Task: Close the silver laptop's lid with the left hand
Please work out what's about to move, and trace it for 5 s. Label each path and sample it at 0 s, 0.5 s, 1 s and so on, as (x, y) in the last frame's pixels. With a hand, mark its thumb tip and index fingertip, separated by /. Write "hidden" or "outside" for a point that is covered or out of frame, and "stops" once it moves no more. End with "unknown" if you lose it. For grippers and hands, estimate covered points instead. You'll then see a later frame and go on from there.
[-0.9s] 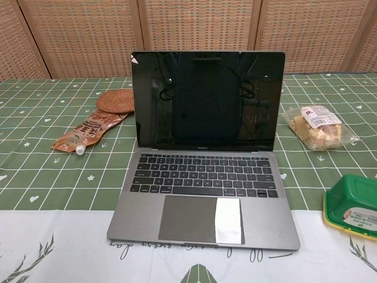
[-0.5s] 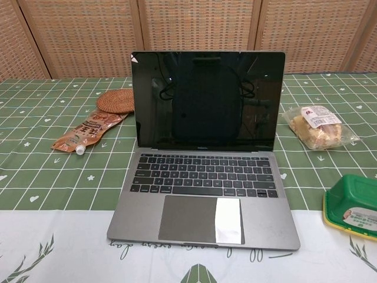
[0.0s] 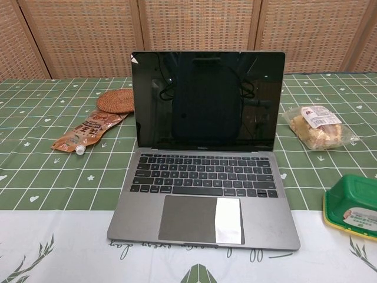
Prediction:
silver laptop: (205, 151) (205, 151) (205, 151) (205, 151) (205, 151) (206, 152) (206, 168) (205, 199) stops
left robot hand: outside (0, 34)/(37, 26) (84, 28)/(122, 24) (150, 31)/(182, 31) (184, 38)/(204, 55) (190, 30)/(203, 61) (183, 57)/(200, 91) (173, 114)/(191, 151) (169, 147)/(185, 180) (164, 166)/(182, 196) (161, 166)/(182, 192)

